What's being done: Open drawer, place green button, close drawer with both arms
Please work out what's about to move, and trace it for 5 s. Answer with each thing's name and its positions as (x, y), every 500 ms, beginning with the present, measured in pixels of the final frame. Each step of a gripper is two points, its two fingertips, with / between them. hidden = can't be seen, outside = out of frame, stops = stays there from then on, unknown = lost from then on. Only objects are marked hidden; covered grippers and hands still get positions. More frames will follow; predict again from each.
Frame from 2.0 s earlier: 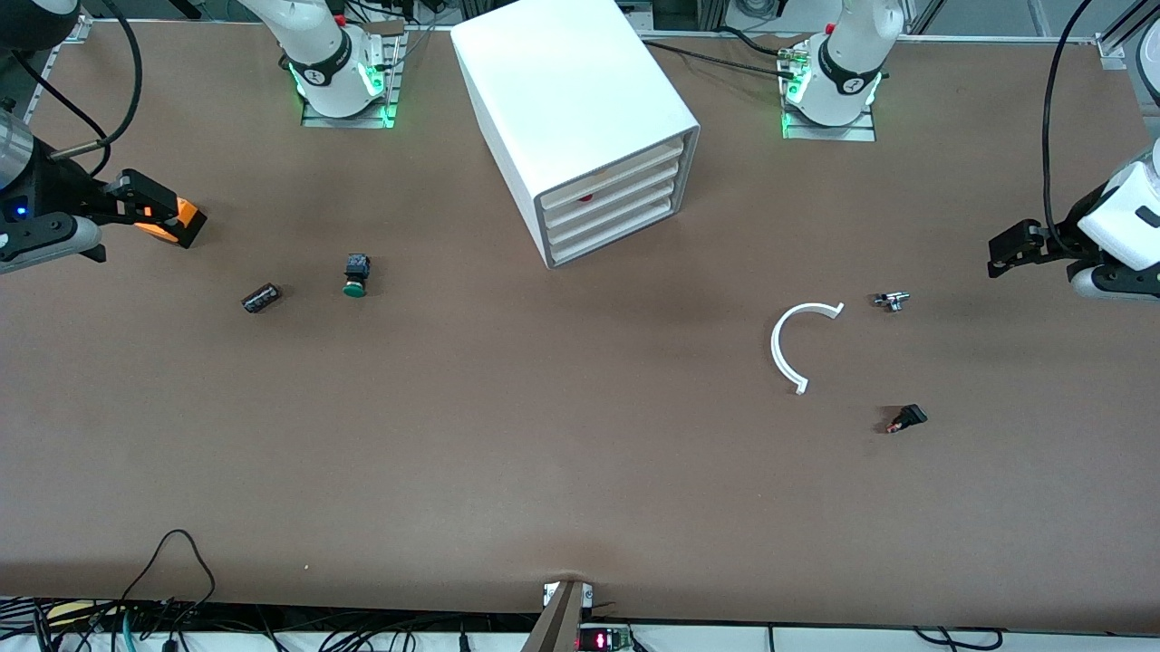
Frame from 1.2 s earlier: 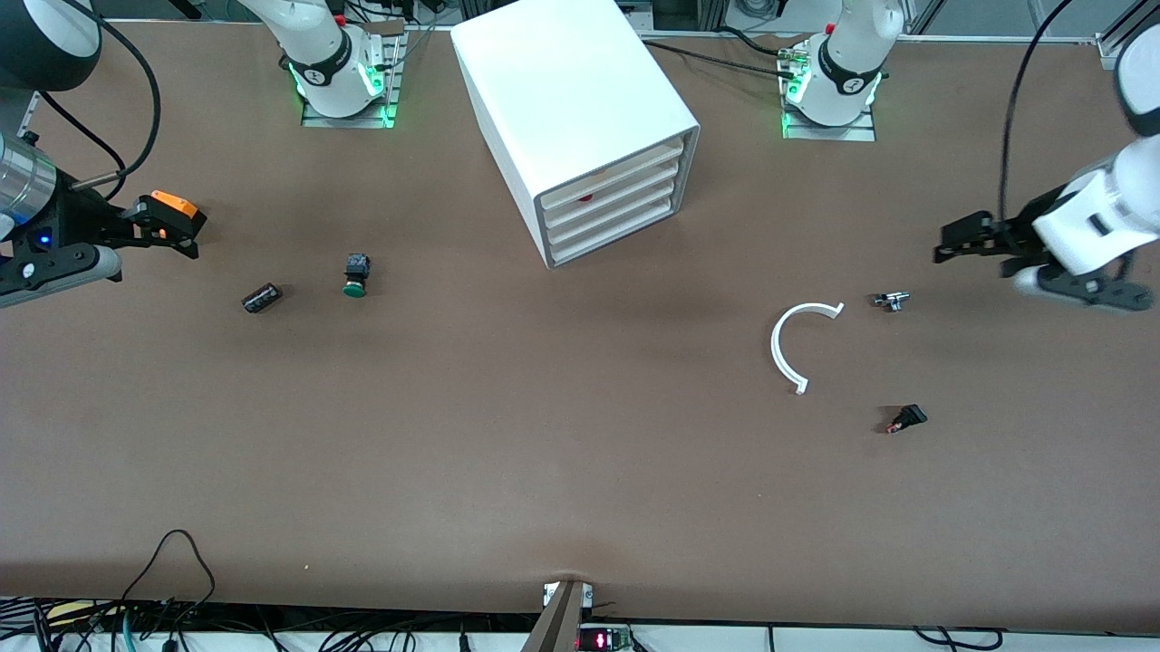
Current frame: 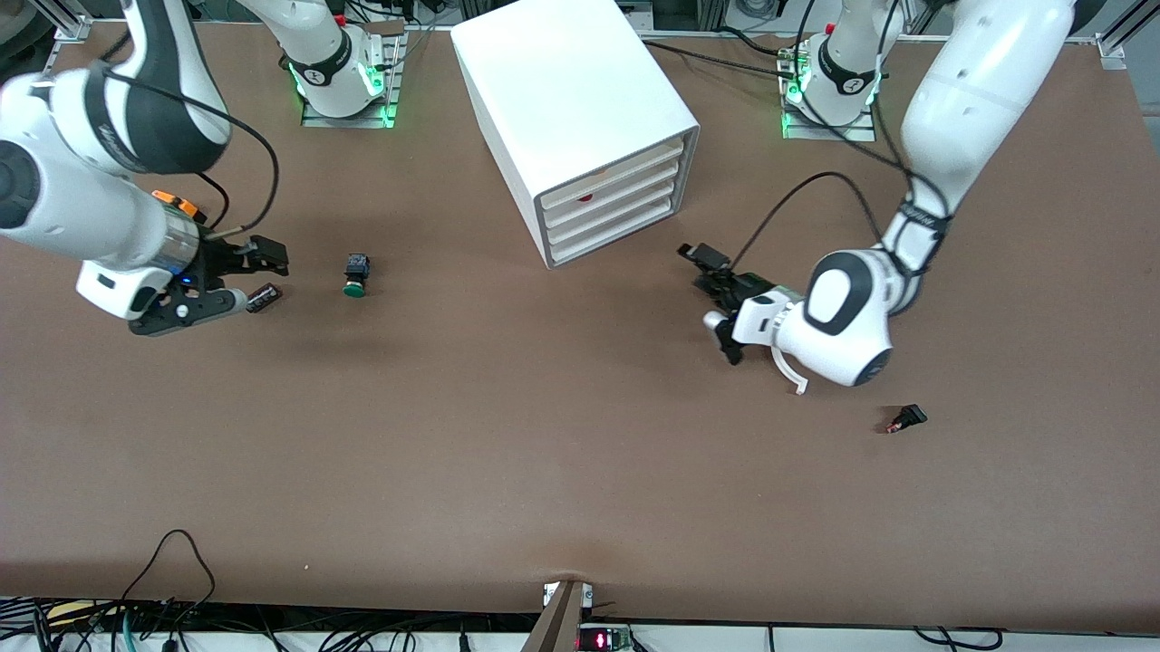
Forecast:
green push button: (357, 275) (357, 275) (357, 275) (357, 275) (357, 275) (359, 293) (372, 311) (401, 310) hidden hidden hidden
white cabinet drawer: (594, 187) (594, 187) (594, 187) (594, 187) (594, 187) (596, 190) (604, 205) (620, 232) (626, 242) stops
robot's left gripper: (681, 249)/(695, 278) (605, 220)/(612, 239) (599, 218)/(603, 233) (592, 211)/(594, 221) (592, 213)/(592, 216) (594, 219)/(594, 222) (603, 245)/(603, 248) (617, 271)/(618, 274) (625, 283)/(627, 286) (642, 286)/(654, 292) (708, 293)/(726, 301)
robot's right gripper: (223, 286)/(281, 270) (277, 285)/(328, 278) (317, 270)/(364, 266) (334, 270)/(377, 266) (356, 269)/(375, 267) (352, 285)/(371, 283) (362, 304)/(384, 300) (396, 300)/(420, 296) (429, 296)/(454, 293) (455, 286)/(479, 284) (540, 262)/(563, 263)

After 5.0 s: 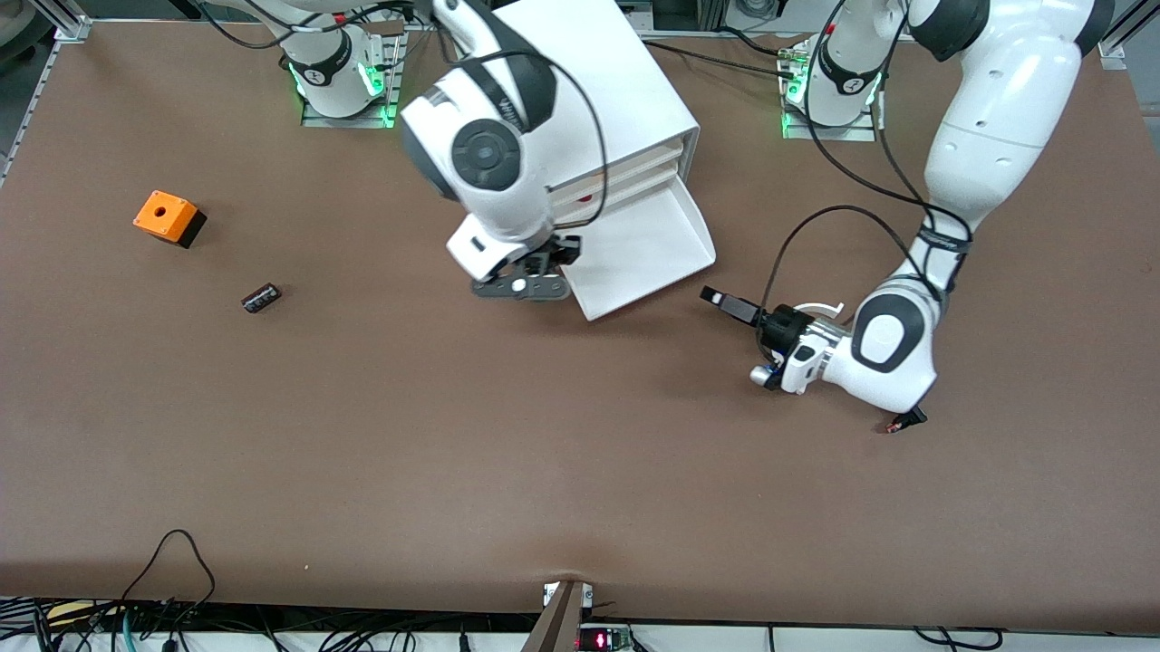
green push button: hidden (613, 255) (620, 250) (620, 249) (620, 248) (620, 248) (620, 248) (619, 246) (603, 220) hidden hidden
white cabinet drawer: (629, 246) (629, 246) (629, 246) (629, 246) (629, 246) (629, 246) (629, 246) (628, 244) (612, 217) (599, 195) (595, 188)
robot's left gripper: (703, 292)/(719, 299) (784, 297)/(816, 320) (871, 296)/(920, 326) (938, 301)/(1008, 322) (880, 299)/(946, 305) (728, 318)/(781, 306) (650, 307)/(695, 290) (642, 309)/(685, 290) (616, 280)/(659, 265) (592, 256)/(635, 244) (582, 244)/(625, 233)
robot's right gripper: (531, 265)/(555, 265) (602, 245)/(625, 247) (605, 245)/(626, 248) (604, 235)/(638, 241) (551, 281)/(605, 292) (375, 327)/(438, 329) (231, 291)/(299, 281) (155, 241)/(221, 223) (130, 245)/(197, 224) (137, 253)/(206, 231) (128, 255)/(198, 232)

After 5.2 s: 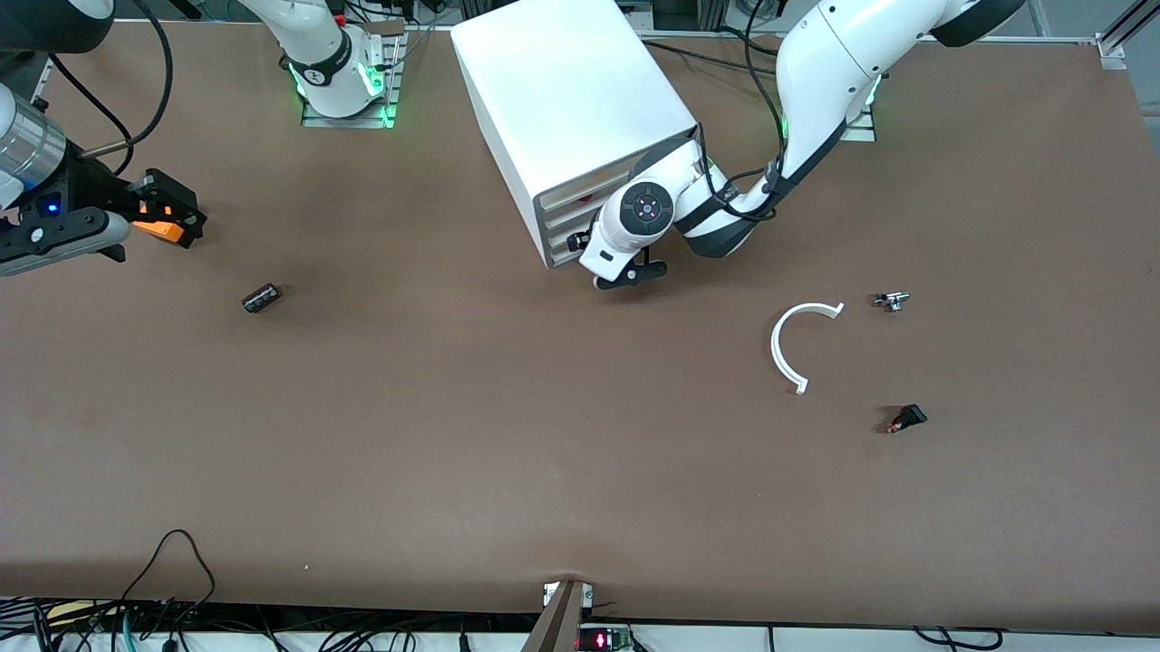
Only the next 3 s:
robot's left gripper: (581, 243)/(624, 233) (607, 292)/(652, 281) (678, 335)/(728, 325) (815, 312)/(873, 308) (928, 280)/(994, 277) (976, 248)/(1047, 244) (994, 240)/(1063, 235)

